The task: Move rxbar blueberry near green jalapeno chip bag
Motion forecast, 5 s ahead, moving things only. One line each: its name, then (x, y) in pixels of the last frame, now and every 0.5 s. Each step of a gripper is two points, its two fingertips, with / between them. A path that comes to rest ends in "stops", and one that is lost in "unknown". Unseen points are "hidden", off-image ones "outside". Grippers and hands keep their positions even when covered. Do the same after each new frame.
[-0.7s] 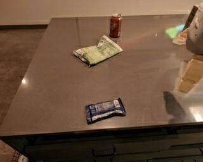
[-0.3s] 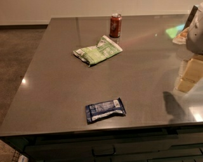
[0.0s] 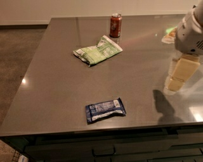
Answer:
dark blue snack bar: (106, 110) (106, 110) (106, 110) (106, 110) (106, 110) (106, 110) (106, 110) (107, 105) (108, 100) (106, 84) (105, 71)
robot gripper with beige fingers: (169, 92)/(163, 40) (151, 98)/(142, 47) (137, 110)/(123, 60) (126, 123)/(110, 73) (119, 125)/(104, 82) (114, 122)/(103, 88) (109, 120)/(101, 95) (109, 112)/(103, 93) (110, 105)/(106, 91) (108, 90)/(105, 75) (106, 76)/(105, 63)

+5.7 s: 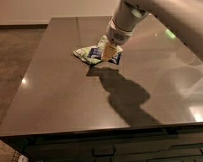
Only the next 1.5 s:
dark blue snack bar: (104, 56) (106, 58) (108, 60) (109, 62)
robot gripper with beige fingers: (104, 60)/(104, 50) (106, 61)/(106, 50) (108, 61)/(108, 51) (110, 61)/(109, 52)

